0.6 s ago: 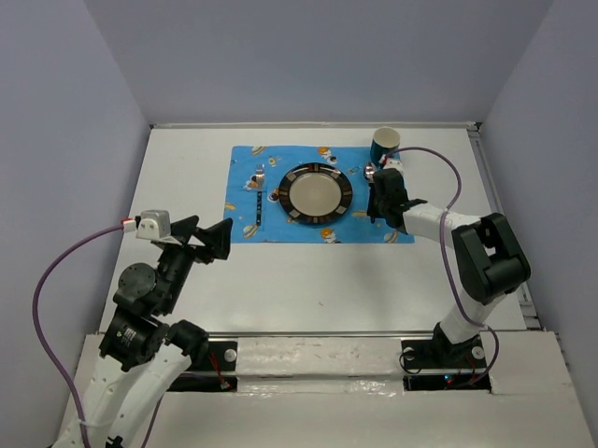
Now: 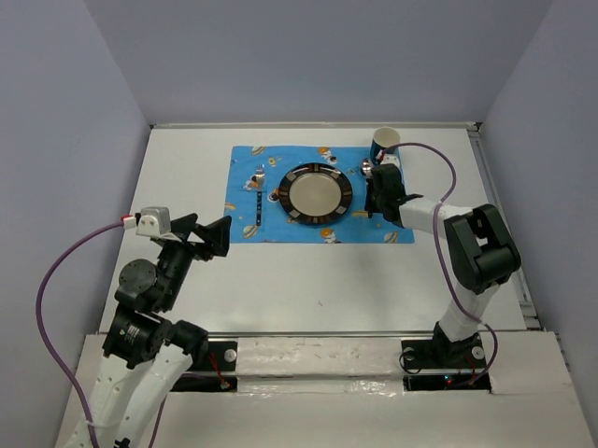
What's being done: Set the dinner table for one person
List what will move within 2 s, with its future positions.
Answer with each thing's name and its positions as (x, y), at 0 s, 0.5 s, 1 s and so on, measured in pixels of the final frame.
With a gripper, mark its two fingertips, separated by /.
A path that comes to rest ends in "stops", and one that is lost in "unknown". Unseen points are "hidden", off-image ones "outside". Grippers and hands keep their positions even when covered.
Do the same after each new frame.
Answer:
robot's left gripper: (197, 213)/(229, 215) (197, 213)/(229, 215) (197, 213)/(229, 215) (192, 212)/(225, 214) (164, 191)/(200, 201)
robot's right gripper: (370, 201)/(370, 201) (369, 205)/(370, 205) (361, 204)/(379, 206) (368, 182)/(394, 180) (445, 199)/(472, 191)

